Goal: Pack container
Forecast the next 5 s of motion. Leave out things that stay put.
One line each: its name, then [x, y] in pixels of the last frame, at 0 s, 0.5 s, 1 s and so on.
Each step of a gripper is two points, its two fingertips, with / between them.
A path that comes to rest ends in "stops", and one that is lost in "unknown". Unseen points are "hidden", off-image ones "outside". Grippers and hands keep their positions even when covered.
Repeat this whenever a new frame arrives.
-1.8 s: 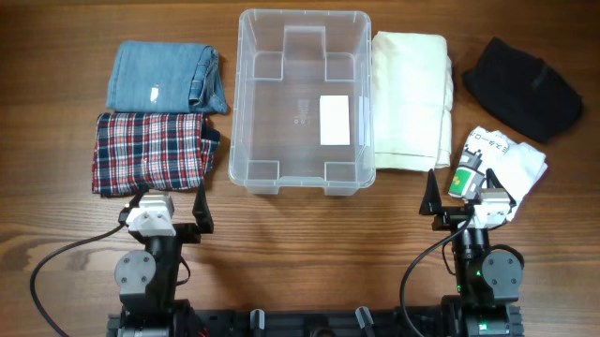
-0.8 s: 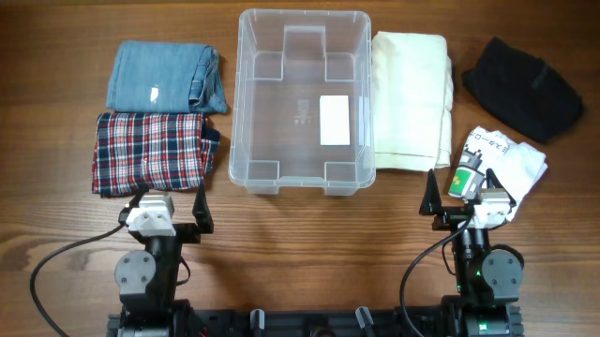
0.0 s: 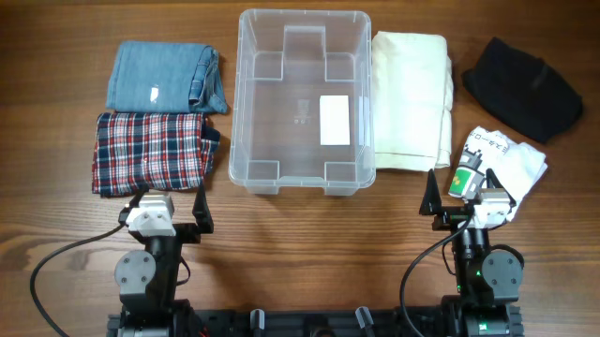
robot's left gripper: [149, 184]/[200, 183] [150, 184]/[200, 183] [150, 184]/[200, 183] [150, 184]/[200, 183] [150, 184]/[200, 183] [150, 184]/[200, 183] [150, 184]/[200, 183] [150, 184]/[200, 183] [150, 184]/[200, 183] [141, 180]/[194, 177] [116, 142]/[166, 127]
robot's right gripper: [433, 171]/[486, 170] [433, 171]/[486, 170] [433, 171]/[486, 170] [433, 171]/[486, 170] [433, 171]/[486, 170] [433, 171]/[486, 170] [433, 171]/[486, 170] [418, 175]/[468, 168] [425, 173]/[477, 169] stops

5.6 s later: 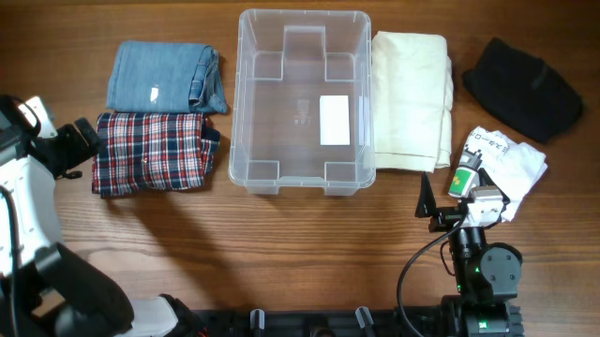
folded plaid cloth: [154, 154] [155, 153] [156, 152] [157, 151] [160, 144] [157, 52] [291, 26] [307, 39] [307, 54] [307, 60] [303, 68]
robot's left gripper: [54, 161]/[97, 137] [89, 160]/[128, 148] [106, 158]/[131, 150] [125, 151]/[126, 150] [125, 137]/[126, 137] [135, 43]/[136, 43] [258, 6]/[259, 6] [286, 34]/[287, 34] [283, 49]/[284, 49] [269, 52]/[295, 50] [265, 17]/[277, 18]

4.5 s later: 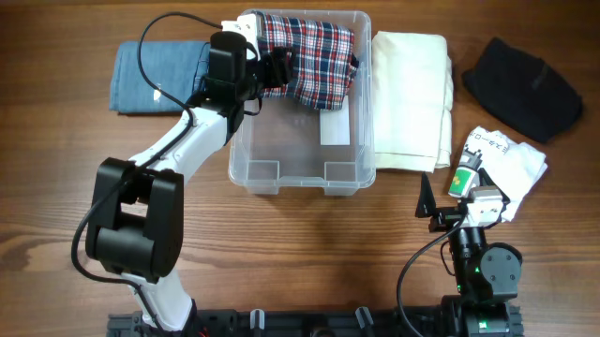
folded plaid cloth: [307, 60] [303, 68] [302, 71] [302, 71] [302, 72] [302, 72] stops
robot's left gripper: [269, 52]/[295, 50] [265, 17]/[277, 18] [293, 24]/[293, 24] [299, 40]/[299, 40] [307, 15]/[307, 15] [306, 22]/[306, 22] [305, 46]/[305, 46] [300, 29]/[301, 29] [143, 11]/[158, 8] [158, 65]/[158, 65] [159, 86]/[159, 86]

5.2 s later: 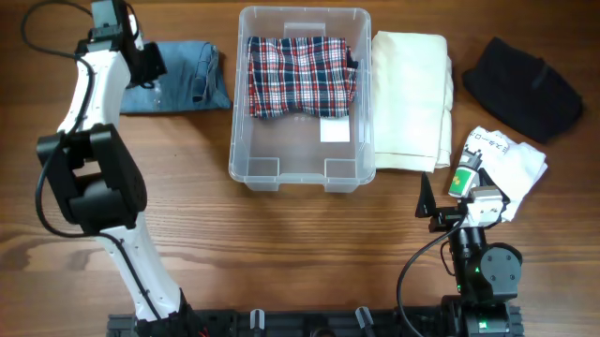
folded blue jeans: [169, 78] [169, 78] [172, 81] [176, 86] stops
robot's left gripper: [153, 70]/[153, 70] [147, 71]/[147, 71] [150, 91]/[150, 91] [176, 102]/[176, 102] [134, 81]/[147, 70] [123, 117]/[153, 90] [135, 114]/[161, 92] [133, 113]/[163, 92] [136, 112]/[164, 89] [150, 99]/[155, 94] [147, 97]/[149, 96]

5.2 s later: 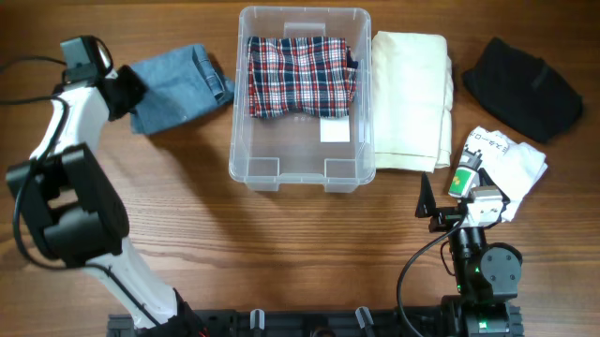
folded blue jeans: [176, 89] [159, 62] [232, 49] [302, 80] [306, 123] [301, 132] stops
robot's left gripper: [136, 90]/[137, 88] [125, 51]/[127, 50] [173, 1]/outside [276, 63]/[279, 62] [288, 98]/[290, 97] [270, 107]/[301, 101] [263, 90]/[281, 89] [284, 101]/[284, 101] [286, 127]/[286, 127] [187, 58]/[238, 50] [100, 76]/[151, 53]

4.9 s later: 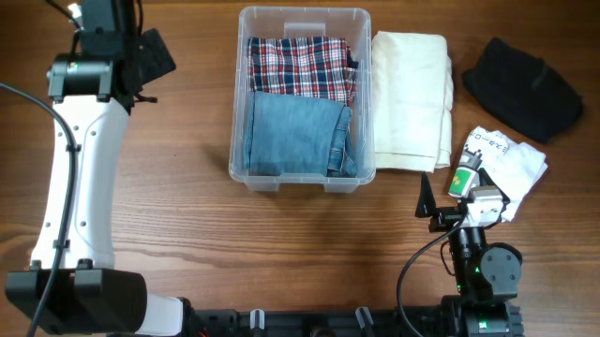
white printed T-shirt: [498, 172] [498, 172] [498, 172] [498, 172] [499, 172] [500, 171] [499, 136] [428, 66] [325, 43] [317, 51] [310, 57]
robot's right gripper: [426, 173]/[478, 169] [440, 174]/[484, 185] [508, 141]/[552, 168] [535, 158]/[564, 193] [508, 171]/[534, 203] [503, 171]/[511, 180] [539, 142]/[543, 146] [417, 36]/[423, 37] [318, 25]/[323, 25] [305, 42]/[309, 43] [305, 57]/[329, 58]

